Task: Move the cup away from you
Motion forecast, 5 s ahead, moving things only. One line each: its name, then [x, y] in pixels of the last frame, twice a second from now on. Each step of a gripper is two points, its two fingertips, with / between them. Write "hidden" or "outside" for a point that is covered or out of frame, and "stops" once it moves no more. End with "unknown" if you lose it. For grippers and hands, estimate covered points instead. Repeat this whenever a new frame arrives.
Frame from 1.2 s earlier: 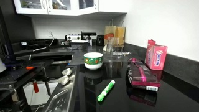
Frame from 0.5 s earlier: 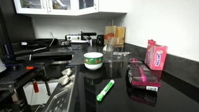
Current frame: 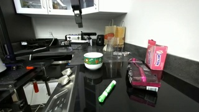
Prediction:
white cup with green patterned band: [93, 61] [93, 61] [93, 61] [93, 61] [91, 62] [96, 60] [106, 58] [113, 60] [115, 61] stops
gripper: [80, 24]/[81, 28] [85, 56]/[84, 54] [94, 60]/[92, 56] [93, 67]/[90, 63] [93, 66]/[93, 65] [96, 65]/[95, 64] [111, 60]/[110, 60] [116, 65]/[116, 65] [118, 65]/[117, 64] [127, 53]/[121, 50] [130, 22]/[119, 27]

